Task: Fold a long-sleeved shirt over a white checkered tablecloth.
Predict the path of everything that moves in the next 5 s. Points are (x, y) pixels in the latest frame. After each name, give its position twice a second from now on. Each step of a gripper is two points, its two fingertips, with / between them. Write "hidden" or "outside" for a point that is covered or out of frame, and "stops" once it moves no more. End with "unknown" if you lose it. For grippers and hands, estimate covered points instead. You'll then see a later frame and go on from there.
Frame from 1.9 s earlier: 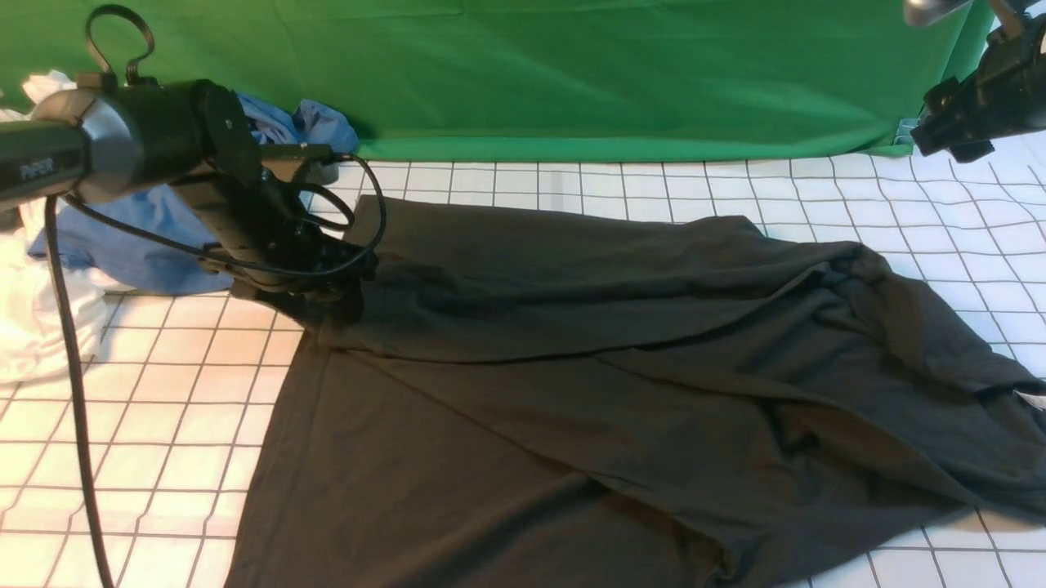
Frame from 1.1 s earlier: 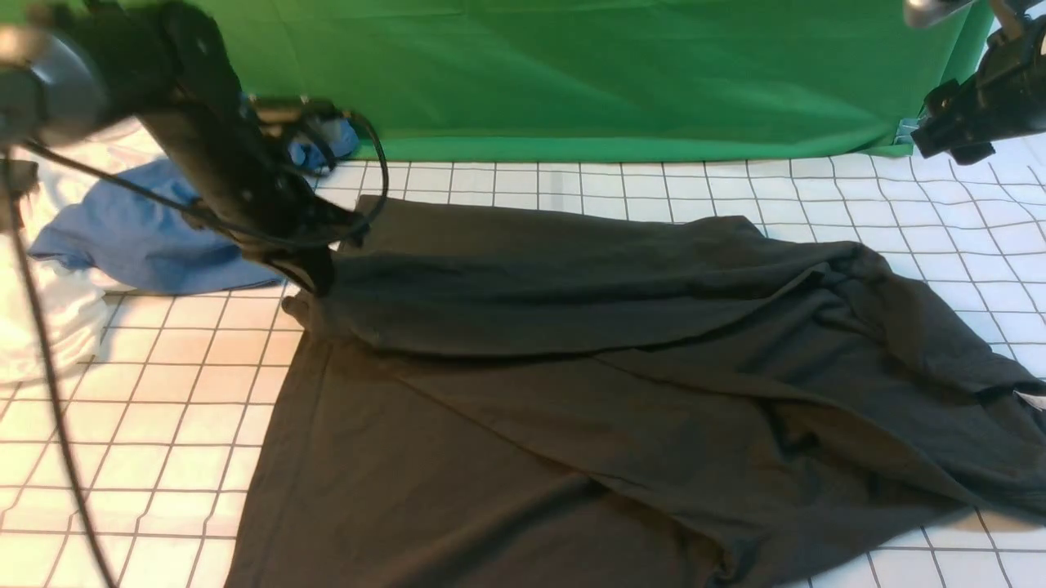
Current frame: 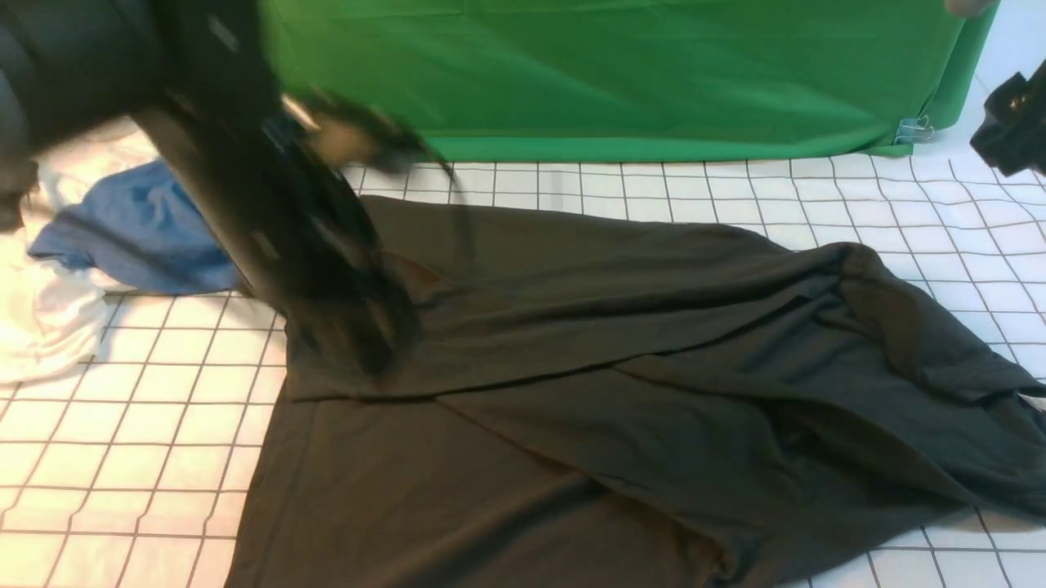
dark grey long-sleeved shirt: (611, 415) (611, 415) (611, 415) (611, 415) (611, 415) (611, 415) (611, 415) (611, 415) (616, 409) (628, 394) (630, 390)
robot's left gripper: (351, 320)/(401, 349) outside outside (312, 563)/(312, 564) (299, 582)/(300, 584) outside outside outside (311, 530)/(311, 532) (293, 495)/(294, 496) (285, 489)/(285, 491)
robot's right gripper: (976, 152)/(1044, 99) (1008, 93)/outside (999, 93)/outside (1008, 126)/outside (894, 403)/(936, 336) (851, 472)/(903, 428) (844, 444)/(899, 404) (843, 444)/(899, 404) (859, 468)/(909, 422) (862, 483)/(910, 440) (908, 487)/(912, 484)

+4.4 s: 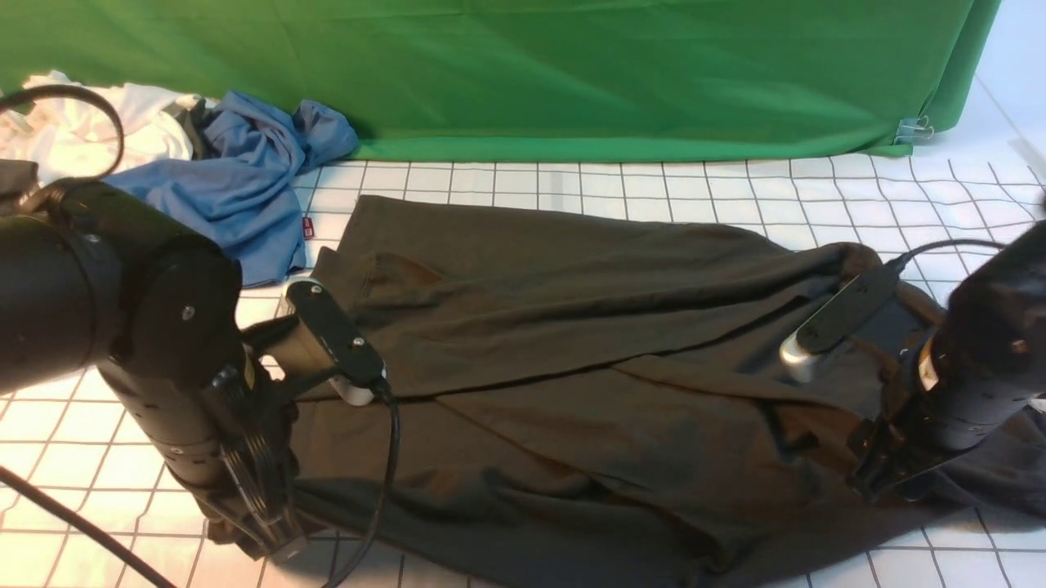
dark grey long-sleeved shirt: (628, 395) (630, 391) (639, 378) (651, 352) (651, 299) (656, 282) (660, 268) (686, 278) (697, 277) (683, 281) (656, 293)
robot's left gripper: (290, 494)/(291, 496) (293, 489)/(293, 490) (258, 434)/(258, 435) (325, 251)/(326, 252) (285, 137)/(286, 138) (320, 146)/(321, 146) (307, 151)/(308, 152) (280, 89)/(327, 116) (332, 103)/(374, 119) (388, 147)/(388, 147) (402, 148)/(402, 148)
robot's right gripper: (865, 480)/(913, 435) (893, 483)/(897, 479) (1015, 429)/(1021, 426) (974, 328)/(979, 325) (954, 234)/(958, 232) (912, 202)/(921, 198) (921, 181)/(936, 175) (946, 170)/(1012, 149) (964, 113)/(1035, 88) (952, 113)/(1029, 99) (926, 124)/(998, 117)

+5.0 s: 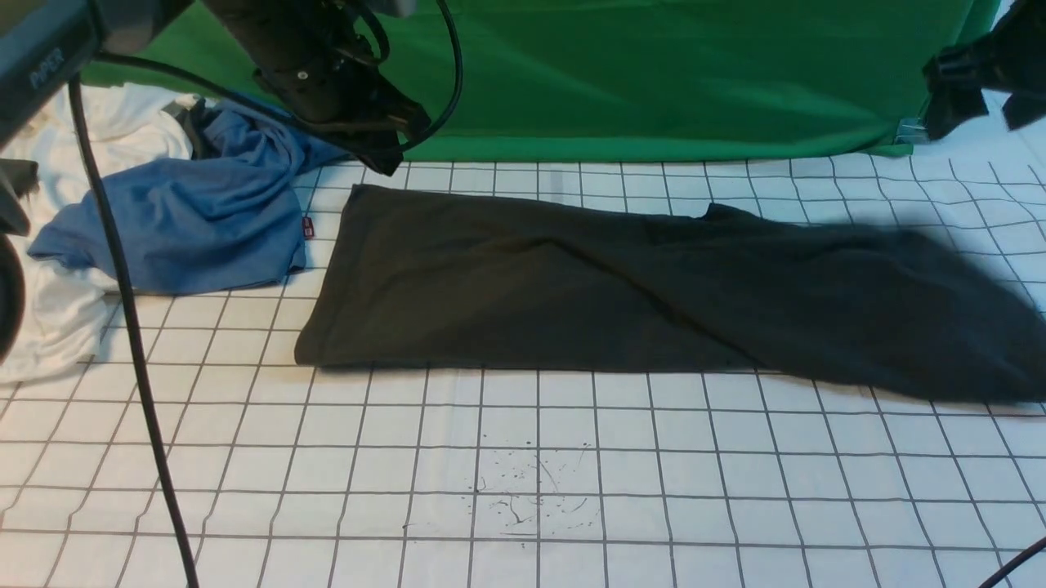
dark grey long-sleeved shirt: (654, 294) (651, 294) (650, 294) (647, 294) (656, 292) (682, 281) (653, 269) (587, 284) (551, 292) stops
robot's left gripper: (403, 148)/(403, 148) (406, 195)/(406, 195) (406, 196)/(406, 196) (406, 195)/(406, 195) (406, 195)/(406, 195) (394, 162)/(394, 162) (288, 30)/(288, 30) outside outside (341, 86)/(341, 86) (332, 88)/(332, 88)
robot's right gripper: (921, 129)/(992, 123) (966, 153)/(1038, 153) (957, 322)/(1026, 327) (916, 334)/(981, 336) (922, 324)/(928, 323) outside (698, 97)/(704, 93) (425, 198)/(431, 196) (438, 116)/(495, 94) (645, 169)/(646, 169) (497, 317)/(498, 316)

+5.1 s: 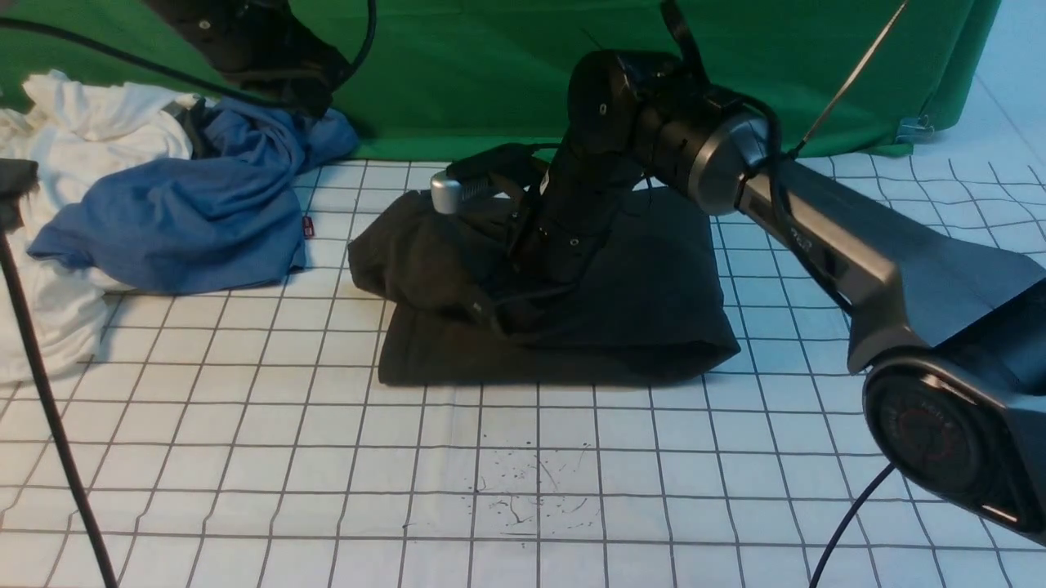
robot's left gripper: (329, 88)/(329, 88) (333, 87)/(333, 87) (471, 244)/(471, 244) (454, 299)/(455, 299) (416, 192)/(416, 192) outside outside outside outside stops
robot's right gripper: (496, 323)/(497, 322) (524, 342)/(525, 341) (755, 157)/(758, 156) (681, 334)/(684, 333) (696, 210)/(699, 209) (669, 180)/(673, 178) outside outside outside outside outside

